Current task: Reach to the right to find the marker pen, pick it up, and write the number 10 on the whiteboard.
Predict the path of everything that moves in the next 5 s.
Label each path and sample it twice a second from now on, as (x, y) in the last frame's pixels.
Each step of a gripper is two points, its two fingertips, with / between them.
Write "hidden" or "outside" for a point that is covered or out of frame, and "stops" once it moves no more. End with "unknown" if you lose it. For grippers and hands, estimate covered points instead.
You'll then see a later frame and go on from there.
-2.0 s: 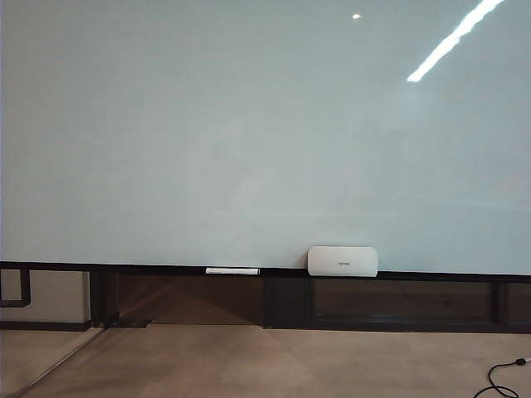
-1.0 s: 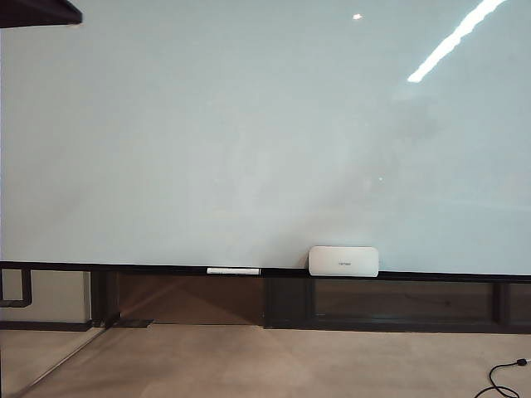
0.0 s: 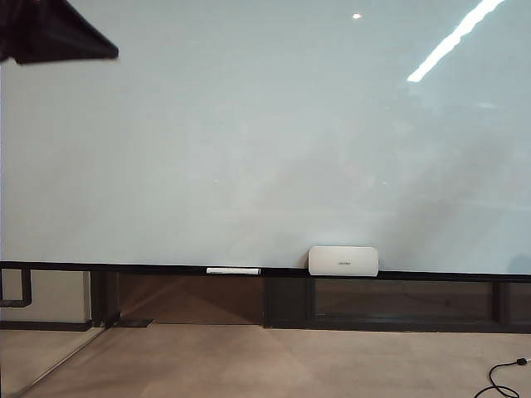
robot's left gripper: (135, 59)/(135, 59) (177, 32)/(177, 32) (183, 67)/(183, 67) (184, 68)/(184, 68) (183, 69)/(183, 69) (186, 73)/(186, 73) (186, 77)/(186, 77) (185, 78)/(185, 78) stops

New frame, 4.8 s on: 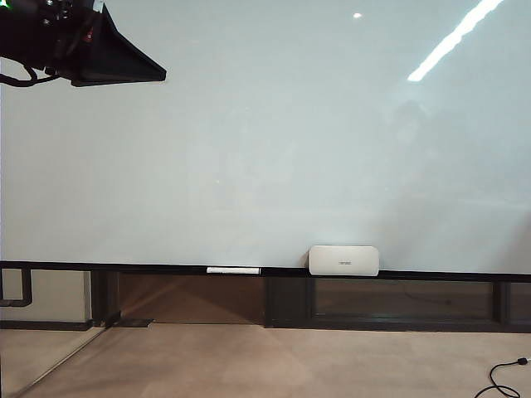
robot's left gripper: (183, 80)/(183, 80) (183, 85)/(183, 85) (182, 86)/(182, 86) (182, 86)/(182, 86) (181, 84)/(181, 84) (181, 84)/(181, 84) (181, 84)/(181, 84) (181, 82)/(181, 82) (181, 83)/(181, 83) (180, 83)/(180, 83) (192, 20)/(192, 20)

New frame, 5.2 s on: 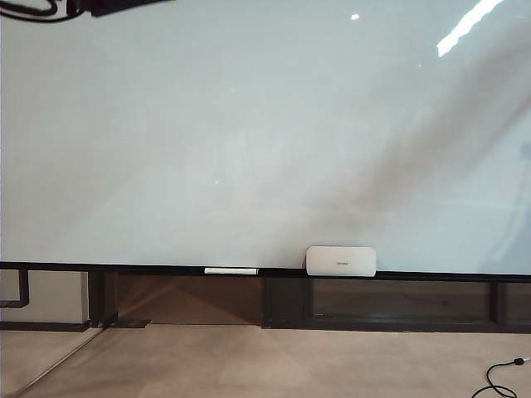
white marker pen with black tip: hidden hidden hidden hidden hidden hidden hidden hidden (350, 1) (348, 12) (346, 38)
robot's right gripper: outside outside outside outside outside outside outside outside outside (351, 12)/(357, 15) (351, 40)/(357, 42)

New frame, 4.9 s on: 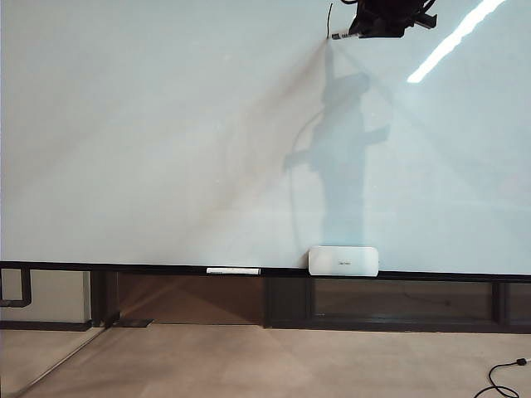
white marker pen with black tip: (347, 35) (342, 57) (343, 69) (355, 33) (362, 3) hidden (370, 6) (368, 4) (364, 19) (362, 36) hidden
robot's right gripper: (352, 35)/(358, 38) (346, 64)/(352, 66) (347, 75)/(354, 77) (363, 18)/(369, 19) (366, 3)/(373, 5) outside outside/(379, 1) (370, 1)/(377, 3) (365, 22)/(372, 24) (365, 52)/(371, 53) (371, 4)/(378, 5)

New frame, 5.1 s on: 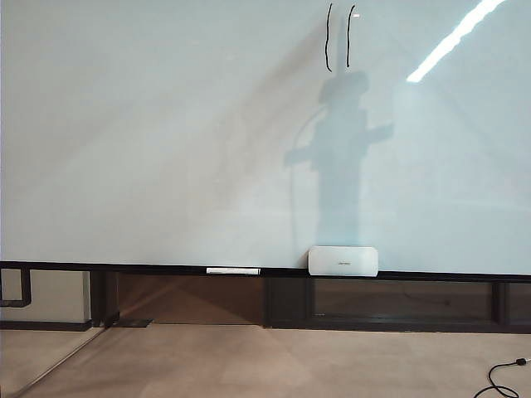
white marker pen with black tip: hidden (363, 0) (368, 11) (388, 22) (390, 55) (387, 69) (366, 64) (358, 75) (372, 73) (393, 67) hidden
robot's right gripper: outside (367, 5)/(374, 7) (367, 13)/(373, 15) (401, 10)/(408, 11) (394, 74)/(401, 75) (386, 71)/(393, 73) (365, 68)/(372, 69) (358, 81)/(364, 83) (371, 83)/(378, 84) (395, 72)/(402, 72) (404, 36)/(412, 37)

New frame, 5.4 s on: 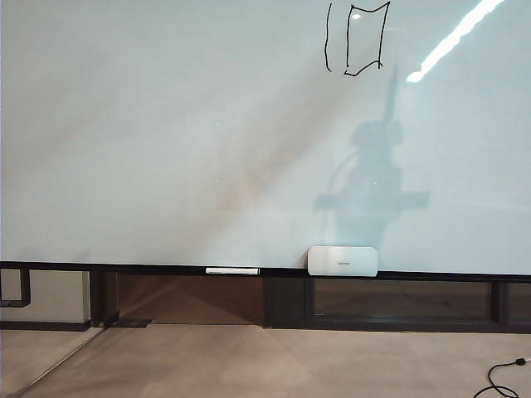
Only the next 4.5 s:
white marker pen with black tip: hidden hidden (509, 32) (526, 18) hidden hidden hidden hidden (529, 49) (527, 84)
robot's right gripper: outside outside (511, 31)/(521, 31) outside outside outside outside outside outside outside

